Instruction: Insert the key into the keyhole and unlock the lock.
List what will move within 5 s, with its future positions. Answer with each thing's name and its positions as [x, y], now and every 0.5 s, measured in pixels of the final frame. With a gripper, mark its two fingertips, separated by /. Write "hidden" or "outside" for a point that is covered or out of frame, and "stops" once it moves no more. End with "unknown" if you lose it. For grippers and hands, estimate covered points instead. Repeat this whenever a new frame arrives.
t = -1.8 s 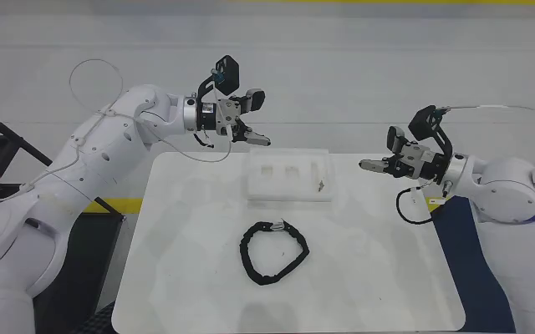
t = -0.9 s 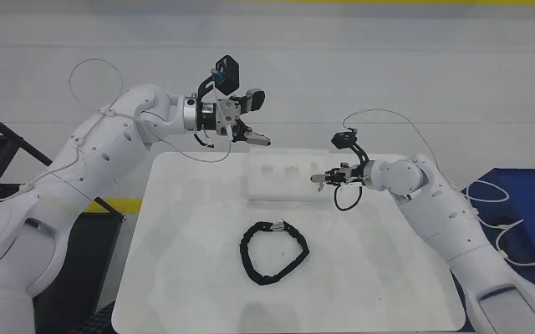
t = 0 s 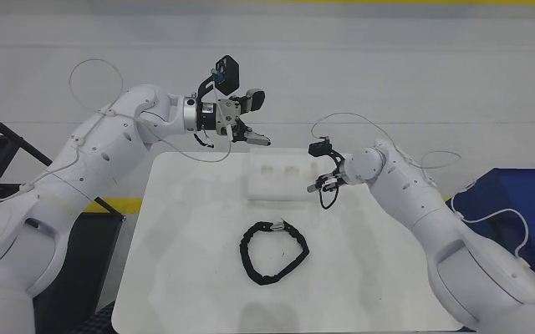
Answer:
small metal key: [321, 185] [321, 185] [321, 185] [321, 185] [320, 185] [321, 180] [323, 170] [319, 161] [328, 159] [348, 159] [358, 157]
right gripper: [327, 175]/[308, 190] [325, 176]/[314, 185] [324, 177]/[315, 186] [323, 178]/[316, 186] [323, 179]/[318, 184] [324, 174]/[320, 177] [326, 164]/[323, 168] [324, 153]/[320, 158] [334, 152]/[329, 159] [359, 153]/[354, 159] [371, 150]/[364, 157]

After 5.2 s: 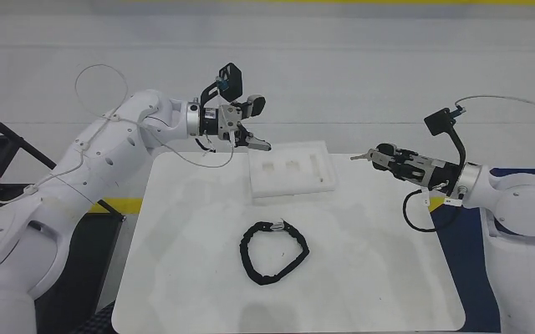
small metal key: [362, 156] [362, 156] [362, 156] [362, 156] [362, 156] [362, 156] [362, 156] [361, 158] [355, 167] [349, 176] [345, 180]
black sleeved chain lock: [274, 252] [274, 252] [274, 252] [274, 252] [274, 252] [274, 252] [275, 250] [279, 246] [293, 234] [307, 222] [314, 215]
left gripper: [263, 100]/[270, 148] [267, 164]/[267, 208] [273, 183]/[267, 225] [274, 191]/[269, 230] [276, 200]/[271, 236] [278, 208]/[273, 242] [281, 210]/[278, 230] [286, 209]/[284, 219] [300, 199]/[298, 210] [314, 189]/[313, 201] [320, 186]/[319, 197]
right gripper: [375, 149]/[368, 156] [375, 149]/[368, 156] [375, 149]/[368, 156] [375, 149]/[368, 156] [375, 149]/[368, 156] [375, 149]/[368, 156] [375, 149]/[368, 156] [374, 151]/[367, 158] [367, 160]/[360, 167] [361, 169]/[354, 175] [357, 172]/[350, 179]

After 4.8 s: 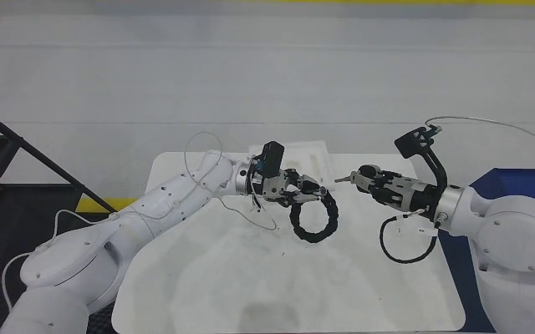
small metal key: [346, 179] [344, 181] [341, 184] [338, 185] [338, 183] [338, 180] [337, 178] [335, 176] stops
black sleeved chain lock: [314, 215] [314, 215] [316, 209] [316, 201] [316, 199] [316, 199] stops
left gripper: [319, 187]/[318, 198] [321, 185]/[320, 196] [322, 184]/[321, 194] [323, 181]/[322, 191] [324, 177]/[323, 187] [323, 175]/[322, 185] stops
right gripper: [358, 171]/[351, 178] [356, 174]/[349, 180] [352, 178]/[346, 184] [349, 180]/[343, 186] [349, 178]/[343, 184] [349, 175]/[343, 181] [348, 173]/[341, 179] [346, 171]/[340, 177] [344, 171]/[338, 177] [341, 172]/[336, 178] [344, 168]/[329, 181]

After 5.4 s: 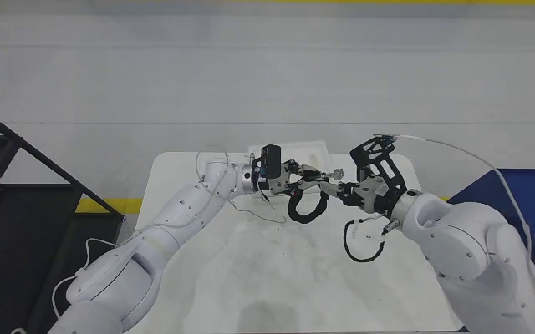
small metal key: [334, 175] [331, 181] [329, 181] [329, 182] [329, 183] [329, 189] [330, 192] [330, 194] [329, 196] [329, 198] [321, 208]
black sleeved chain lock: [308, 200] [304, 206] [301, 210] [301, 210] [301, 210] [301, 214] [300, 216] [301, 218] [303, 222] [304, 226] [302, 229]
left gripper: [320, 173]/[319, 184] [317, 179]/[316, 191] [314, 180]/[313, 193] [314, 181]/[313, 194] [316, 182]/[315, 195] [315, 188]/[314, 200] [315, 190]/[313, 203] [315, 192]/[313, 205] [314, 194]/[313, 206] [314, 196]/[312, 208] [310, 198]/[310, 214]
right gripper: [354, 159]/[320, 185] [349, 169]/[324, 216] [345, 171]/[323, 224] [340, 170]/[320, 225] [341, 167]/[324, 223] [332, 169]/[328, 217] [333, 180]/[333, 206] [335, 185]/[334, 201] [335, 185]/[331, 201] [334, 185]/[329, 201] [342, 178]/[330, 204]

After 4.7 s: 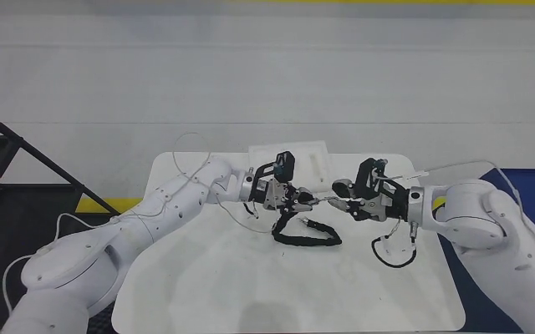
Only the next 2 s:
small metal key: [329, 199] [316, 215] [308, 231] stops
black sleeved chain lock: [305, 227] [300, 230] [295, 231] stops
left gripper: [313, 196]/[312, 209] [307, 199]/[309, 218] [306, 184]/[308, 215] [297, 106]/[305, 151] [288, 91]/[297, 138]
right gripper: [334, 185]/[328, 201] [347, 174]/[331, 206] [359, 158]/[334, 202] [379, 119]/[350, 164] [384, 111]/[353, 154]

